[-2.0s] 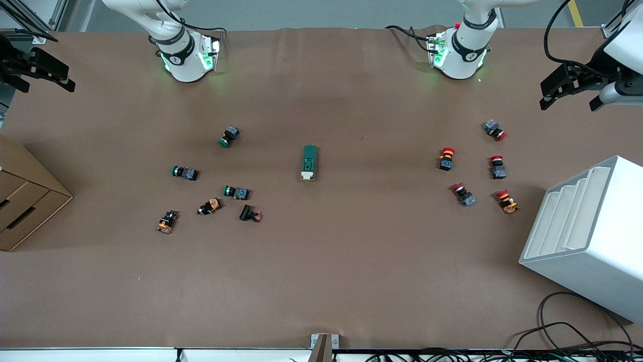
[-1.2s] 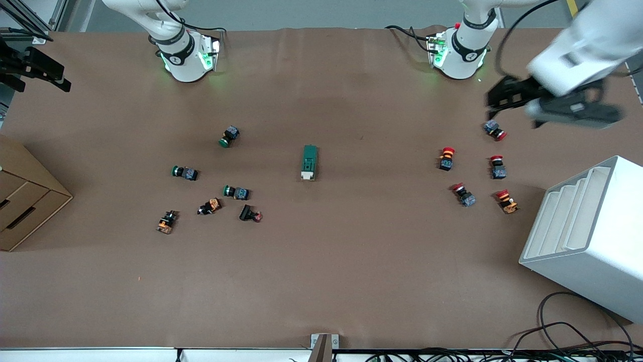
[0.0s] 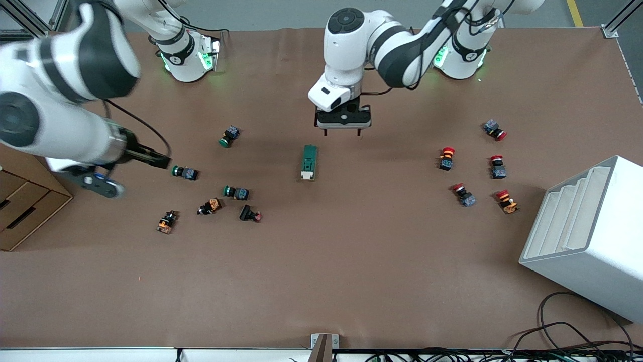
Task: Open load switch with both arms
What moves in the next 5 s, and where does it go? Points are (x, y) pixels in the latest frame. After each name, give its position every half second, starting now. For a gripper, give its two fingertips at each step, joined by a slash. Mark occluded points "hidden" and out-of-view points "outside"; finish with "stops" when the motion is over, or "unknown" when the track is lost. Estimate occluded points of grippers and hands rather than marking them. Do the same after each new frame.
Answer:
robot's left gripper: (326, 134)/(357, 134) (313, 135)/(340, 134) (307, 133)/(332, 133) (303, 143)/(326, 143) (301, 146)/(324, 145) stops
robot's right gripper: (133, 145)/(165, 160) (206, 155)/(228, 178) (261, 161)/(273, 187) (292, 165)/(296, 191) (304, 158)/(307, 183) (302, 148)/(305, 173) (303, 140)/(308, 166) (301, 131)/(306, 157) (302, 127)/(308, 152) stops

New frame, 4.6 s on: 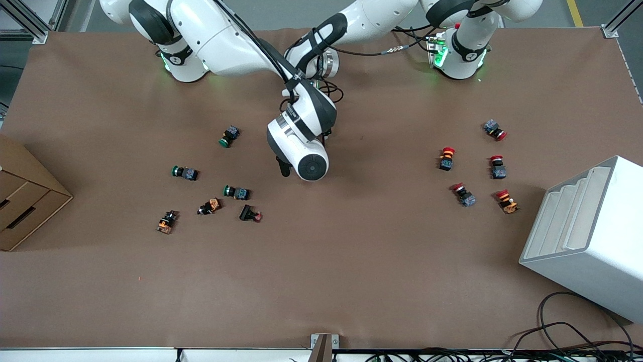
robot's left gripper: (299, 148)/(323, 147) (299, 148)/(323, 147) (299, 148)/(323, 147) (298, 149)/(322, 148) (291, 152)/(315, 149) (278, 148)/(305, 143) (285, 158)/(315, 151) (314, 177)/(348, 169) (378, 183)/(417, 173) (435, 181)/(477, 173) (534, 151)/(579, 149)
robot's right gripper: (302, 126)/(308, 150) (301, 129)/(309, 153) (261, 147)/(276, 171) (197, 164)/(224, 184) (110, 181)/(146, 186) (69, 182)/(106, 181) (66, 181)/(104, 180) (65, 176)/(104, 173) (55, 162)/(96, 159) (48, 137)/(90, 134) (39, 113)/(83, 110)

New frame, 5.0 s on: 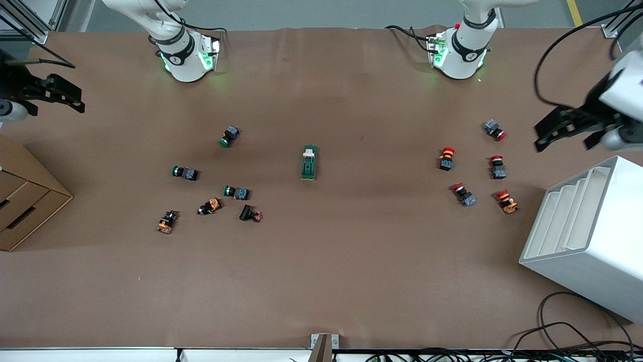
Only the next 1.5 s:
robot's left gripper: (539, 148)/(585, 146) (568, 110)/(616, 109) (566, 97)/(613, 95) (543, 97)/(589, 97)
robot's right gripper: (38, 112)/(82, 109) (22, 102)/(68, 100) stops

